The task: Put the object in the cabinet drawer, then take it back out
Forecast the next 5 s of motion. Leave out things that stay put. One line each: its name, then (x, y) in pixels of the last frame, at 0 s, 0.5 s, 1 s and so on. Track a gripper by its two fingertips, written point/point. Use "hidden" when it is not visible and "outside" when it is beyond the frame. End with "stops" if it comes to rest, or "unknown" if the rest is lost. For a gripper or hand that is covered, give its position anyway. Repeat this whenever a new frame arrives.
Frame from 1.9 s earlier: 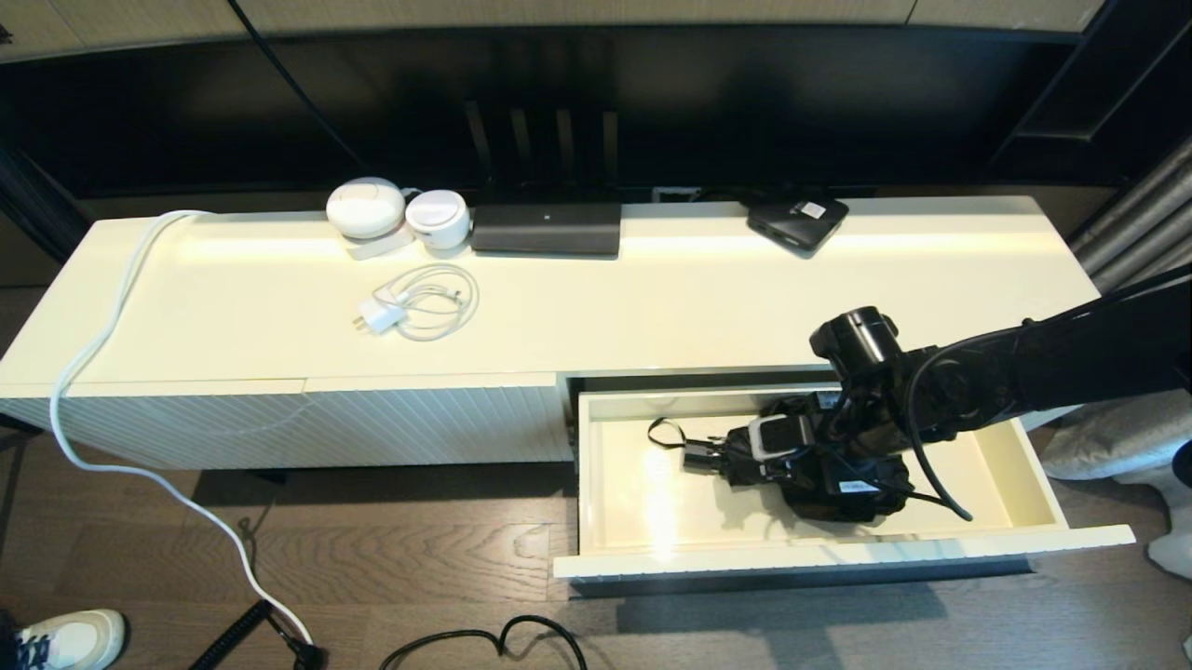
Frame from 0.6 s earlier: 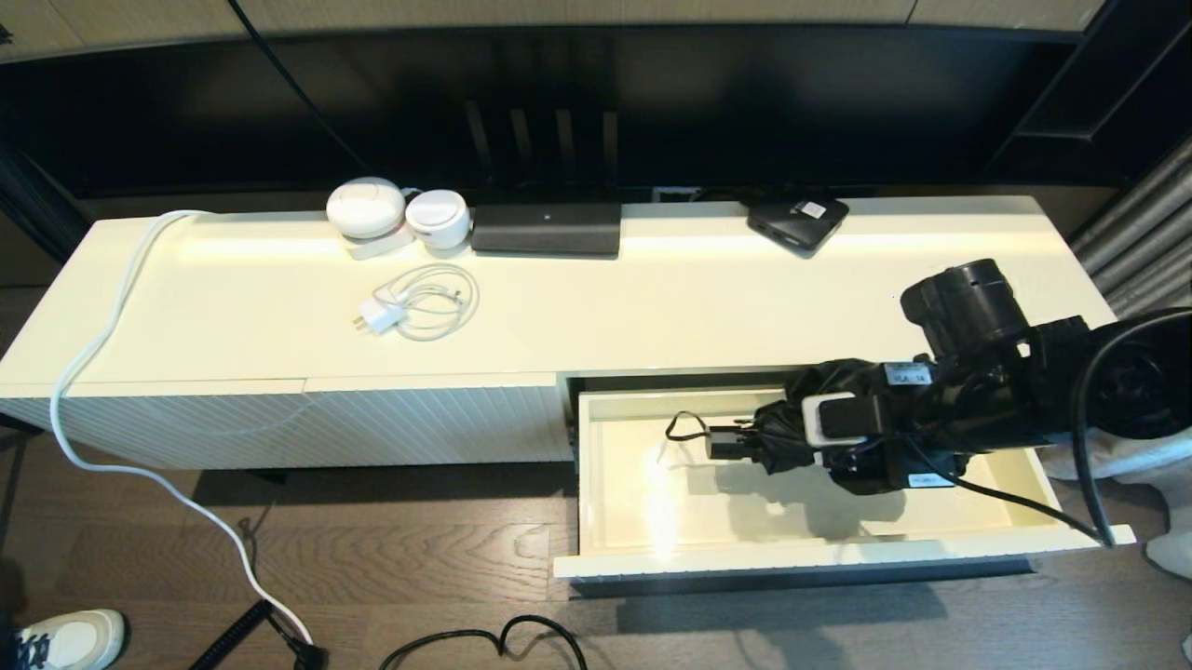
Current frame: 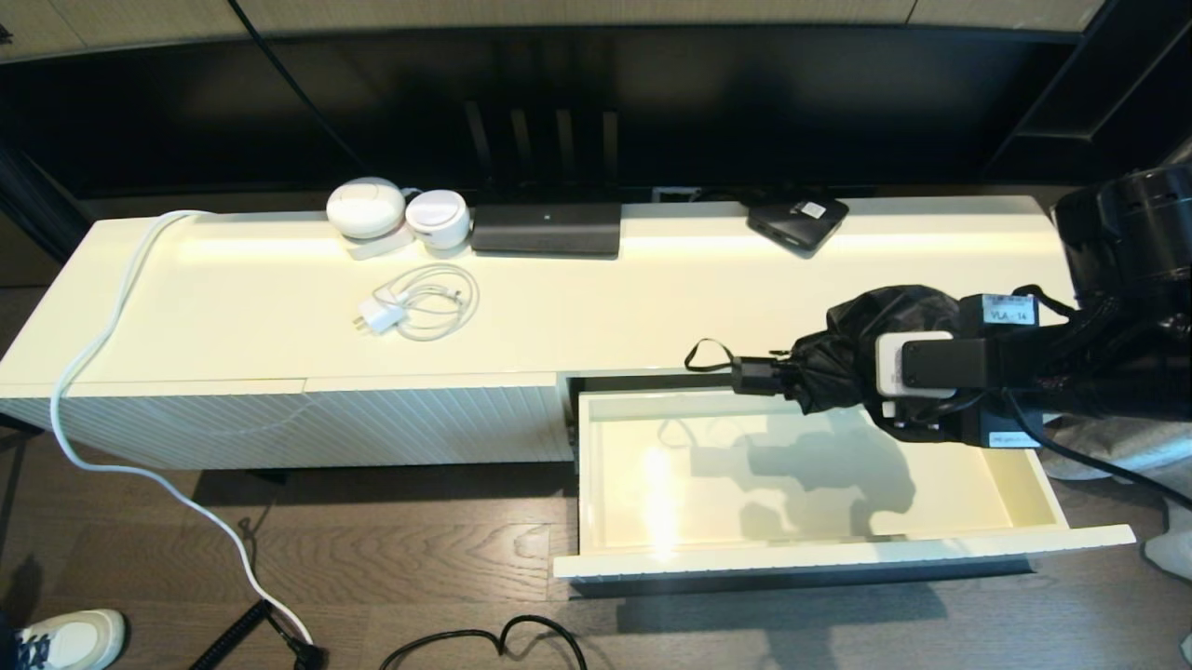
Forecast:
black folded umbrella: (877, 359) (865, 288) (841, 285) (832, 284) (830, 284) (828, 294) stops
robot's right gripper: (912, 379)/(912, 376) (897, 304)/(897, 302) (852, 295)/(853, 293) (840, 293)/(840, 291) (842, 286)/(842, 283) (848, 297)/(858, 240) (881, 314)/(895, 224) (914, 342)/(928, 234) (1003, 477)/(994, 350) (1033, 593)/(1014, 508) (955, 602)/(954, 599)

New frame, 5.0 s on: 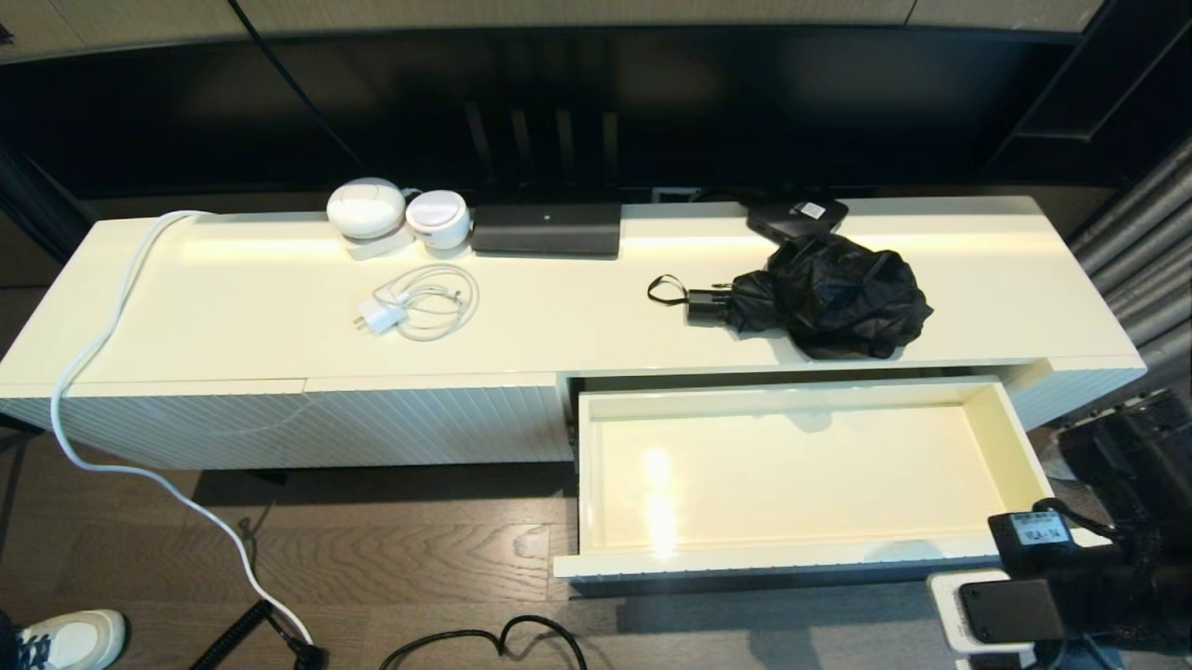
cream drawer with black handle: (814, 482) (814, 482) (814, 482) (812, 475) (810, 467) (807, 451) (804, 439) (800, 425) (796, 412) (791, 400) (790, 396)
robot's right gripper: (955, 602)/(954, 599) (857, 599)/(856, 597) (845, 595)/(844, 593) (842, 575)/(842, 573) (832, 552)/(832, 550) (824, 522)/(824, 519) (825, 499)/(825, 496) (820, 467)/(820, 465) (807, 433)/(807, 431) (790, 397)/(790, 395) (791, 389)/(792, 387)

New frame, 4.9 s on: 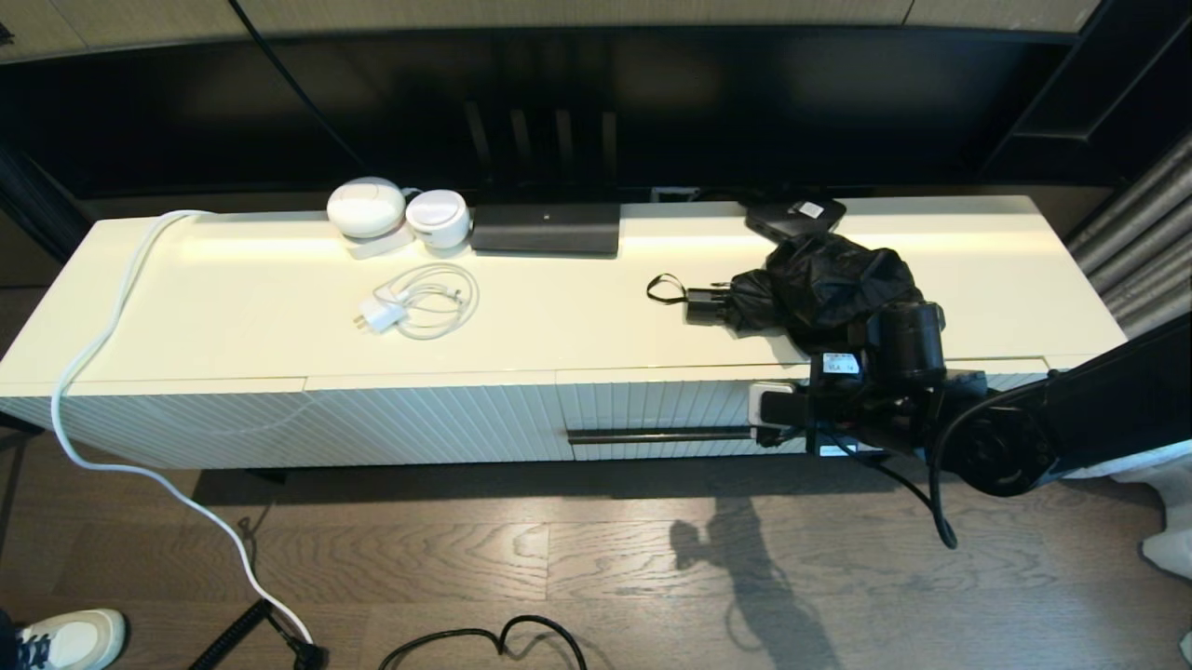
robot's right gripper: (788, 387)/(788, 385) (823, 413)/(823, 411) (1006, 399)/(1007, 396) outside outside outside outside outside outside stops

